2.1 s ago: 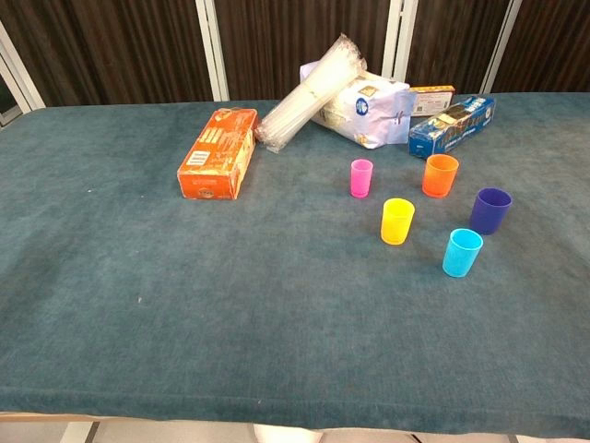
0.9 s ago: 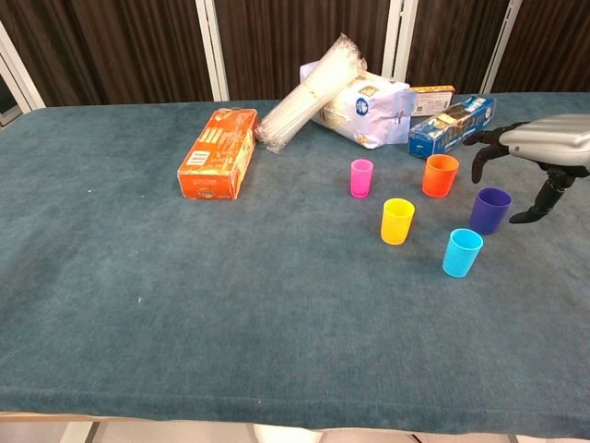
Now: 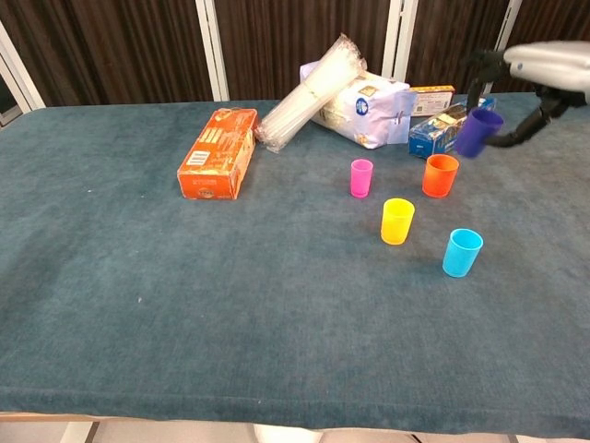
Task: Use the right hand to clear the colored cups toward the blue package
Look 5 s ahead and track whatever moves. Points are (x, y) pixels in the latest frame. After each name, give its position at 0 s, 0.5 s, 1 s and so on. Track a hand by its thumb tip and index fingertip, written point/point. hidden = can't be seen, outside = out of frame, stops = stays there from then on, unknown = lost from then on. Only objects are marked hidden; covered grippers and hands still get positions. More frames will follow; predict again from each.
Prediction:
dark blue cup: (478, 132) (459, 130) (448, 155) (440, 174) hidden hidden (440, 174) stops
yellow cup: (397, 221) (397, 221) (397, 221) (397, 221) (397, 221) (408, 183) (439, 130) (454, 144) (443, 162) (440, 171) (440, 173)
right robot hand: (485, 141)/(470, 113) (464, 138)/(451, 115) (453, 163)/(434, 132) (441, 190)/(401, 134) (415, 225)/(388, 195) (415, 188)/(401, 164) (446, 134)/(435, 110) (462, 148)/(448, 121) (469, 185)/(440, 148) (504, 247)/(449, 196) (482, 263)/(447, 235)

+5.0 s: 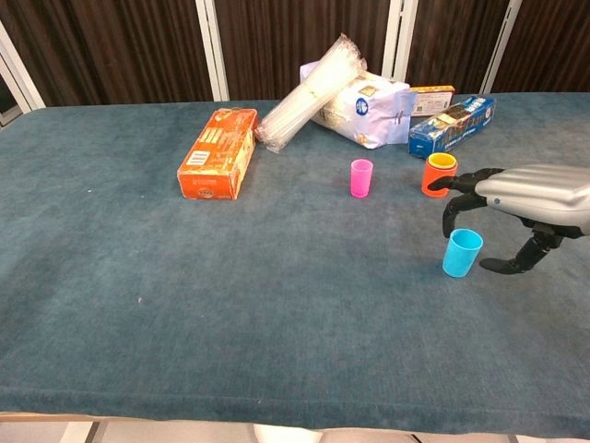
light blue cup: (462, 253) (465, 251) (453, 141) (444, 130) (440, 154) (440, 169) hidden hidden hidden (440, 172) (440, 172)
pink cup: (360, 178) (360, 178) (360, 178) (360, 178) (360, 178) (360, 178) (360, 178) (360, 178) (364, 177) (367, 155) (444, 130)
right robot hand: (479, 263)/(447, 237) (472, 262)/(452, 243) (455, 152)/(443, 131) (444, 139)/(436, 120) (448, 156)/(434, 131) (420, 164)/(398, 125) (386, 173)/(369, 139) (360, 185)/(353, 167) (360, 183)/(356, 170) (362, 160)/(358, 147) (441, 136)/(434, 122)

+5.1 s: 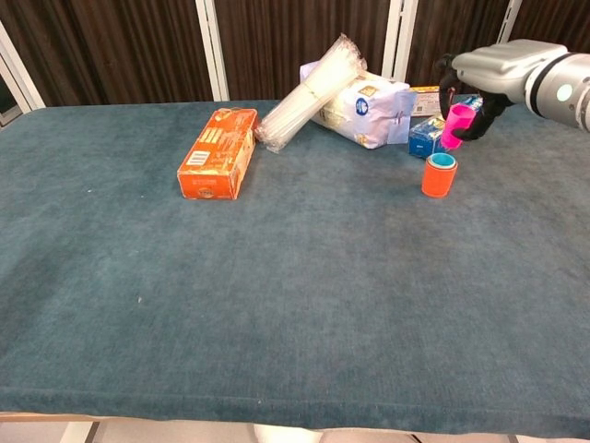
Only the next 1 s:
pink cup: (456, 126) (452, 141) (445, 147)
right robot hand: (453, 133)/(446, 119) (446, 148)/(440, 136) (438, 155)/(433, 143)

